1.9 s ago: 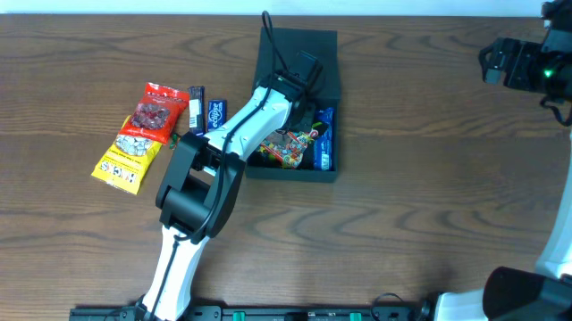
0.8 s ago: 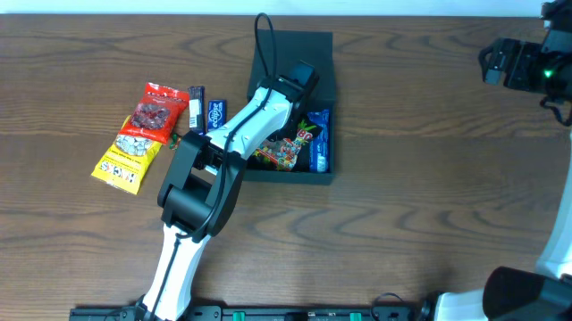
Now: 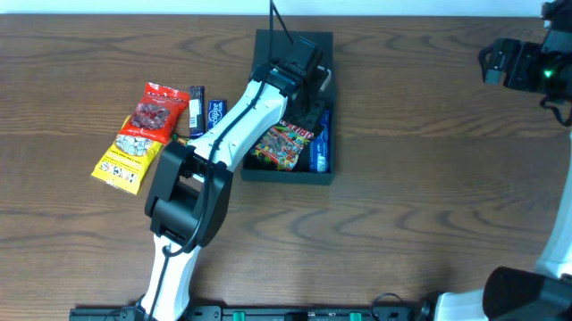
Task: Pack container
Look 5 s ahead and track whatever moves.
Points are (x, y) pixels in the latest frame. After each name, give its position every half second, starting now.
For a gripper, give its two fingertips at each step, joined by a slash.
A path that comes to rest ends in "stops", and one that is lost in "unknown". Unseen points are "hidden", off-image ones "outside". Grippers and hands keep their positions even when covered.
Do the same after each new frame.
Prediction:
colourful Haribo bag: (284, 143) (284, 143) (284, 143) (282, 144) (279, 141) (272, 138) (268, 133) hidden hidden hidden (275, 137)
long blue snack packet: (319, 141) (319, 141) (319, 141) (319, 141) (316, 139) (305, 140) stops
robot's left gripper: (306, 111)/(322, 119) (302, 137)/(312, 144) (308, 136)/(318, 145) (301, 141)/(311, 151) (297, 140)/(297, 140) (282, 138)/(283, 138) (277, 121)/(277, 121) (264, 115)/(265, 115) (262, 107)/(262, 107) (261, 105)/(261, 106) (274, 107)/(286, 112)

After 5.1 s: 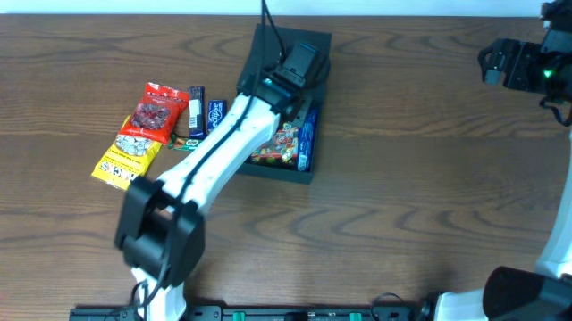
dark box with open lid: (280, 105) (280, 105) (280, 105) (283, 105) (291, 106) stops
colourful Haribo bag: (275, 137) (275, 137) (275, 137) (282, 137) (290, 137) (292, 137) (292, 137) (292, 137) (290, 138) stops
long blue snack packet: (305, 140) (305, 140) (305, 140) (312, 139) (322, 137) stops
robot's left gripper: (272, 96)/(299, 106) (247, 87)/(248, 87) (219, 132)/(220, 132) (233, 144)/(234, 144) (248, 148)/(249, 148) (241, 138)/(242, 138) (242, 134)/(243, 134) (242, 132)/(243, 132) (242, 132)/(243, 131) (234, 125)/(235, 125) (150, 102)/(179, 98)
robot's right gripper: (481, 54)/(531, 63) (496, 62)/(498, 62) (395, 101)/(395, 101) (340, 122)/(340, 122) (340, 123)/(340, 123) (331, 101)/(331, 101) (319, 128)/(319, 128) (319, 130)/(319, 130) (308, 142)/(308, 142) (306, 105)/(306, 105) (334, 60)/(367, 54)

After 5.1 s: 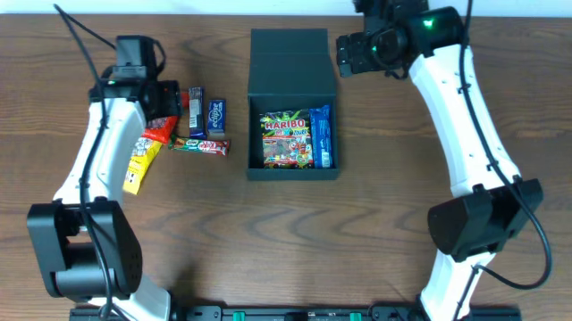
red Hacks candy bag: (155, 113) (155, 113) (158, 110) (158, 101) (199, 91) (276, 94) hidden (271, 122) (273, 124) (276, 128) (274, 130)
robot's left gripper: (136, 101)/(172, 98) (133, 105)/(173, 113) (144, 113)/(172, 119) (148, 110)/(155, 111) (164, 70)/(170, 71) (260, 100)/(265, 101) (271, 120)/(275, 120) (271, 128)/(275, 128) (261, 129)/(293, 127) (284, 114)/(285, 114) (284, 122)/(284, 122)
robot's right gripper: (339, 60)/(380, 54) (349, 59)/(395, 54) (349, 59)/(395, 53) (349, 59)/(395, 53) (364, 55)/(410, 52) (415, 51)/(458, 61) (415, 59)/(457, 70) stops

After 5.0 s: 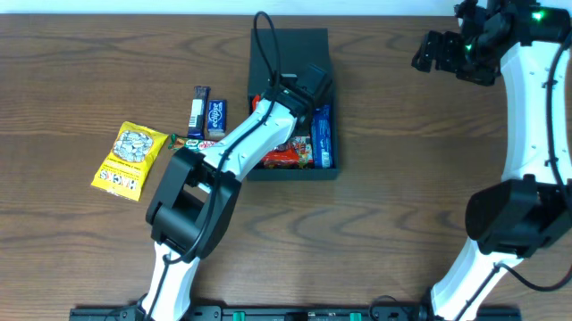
yellow Hacks candy bag: (129, 160) (129, 160) (129, 160) (129, 160) (129, 160) (129, 160) (129, 160) (129, 160) (129, 160) (133, 148) (146, 118)
robot's left gripper: (284, 121)/(284, 121) (282, 112)/(283, 112) (268, 105)/(269, 105) (268, 114)/(269, 114) (264, 115)/(265, 115) (152, 81)/(153, 81) (117, 156)/(144, 148) (101, 155)/(143, 148) (113, 150)/(152, 153) (123, 149)/(141, 150) (124, 141)/(130, 140)
robot's right gripper: (414, 63)/(457, 73) (414, 61)/(457, 72) (414, 61)/(457, 71) (415, 59)/(457, 70) (415, 59)/(457, 70) (415, 56)/(457, 66) (415, 53)/(458, 63) (415, 55)/(457, 65) (403, 55)/(446, 63) (398, 56)/(441, 63) (398, 55)/(441, 63)

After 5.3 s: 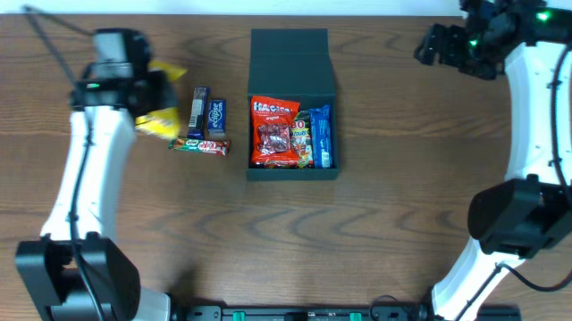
yellow Hacks candy bag: (155, 98) (299, 96) (307, 116) (313, 132) (314, 135) (314, 135) (315, 135) (316, 134) (316, 135) (316, 138) (316, 141)
robot's left gripper: (155, 88)/(161, 87) (315, 86)/(320, 86) (317, 114)/(321, 112) (305, 117)/(342, 105) (229, 60)/(249, 55) (168, 68)/(169, 67) stops
robot's right gripper: (417, 54)/(458, 65) (449, 57)/(489, 74) (449, 60)/(490, 77) (449, 63)/(489, 79) (434, 71)/(434, 71) (329, 111)/(329, 111) (319, 144)/(319, 144) (321, 131)/(321, 131) (324, 127)/(324, 127) (324, 132)/(324, 132) (330, 146)/(330, 146)

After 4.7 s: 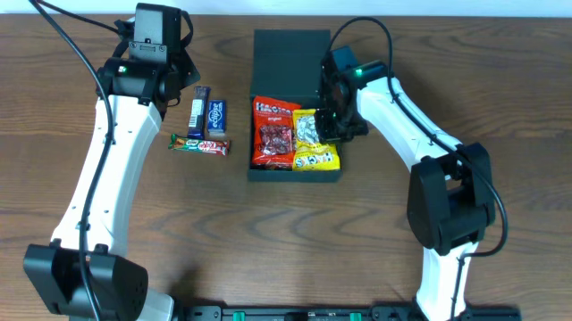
robot's left gripper: (167, 69)/(170, 67) (167, 69)/(170, 67) (167, 68)/(170, 67) (167, 68)/(170, 67) (166, 68)/(171, 66) (165, 68)/(172, 65) (168, 66)/(169, 66) (173, 71)/(174, 70) (186, 98)/(199, 98) (185, 87)/(207, 88) (180, 86)/(208, 88)
robot's right gripper: (330, 142)/(330, 142) (331, 142)/(331, 142) (325, 158)/(325, 158) (324, 156)/(324, 156) (330, 140)/(330, 140) (331, 163)/(331, 163) (328, 156)/(328, 156) (346, 79)/(353, 78) (342, 78)/(384, 74) (341, 77)/(385, 72) (340, 74)/(385, 69)

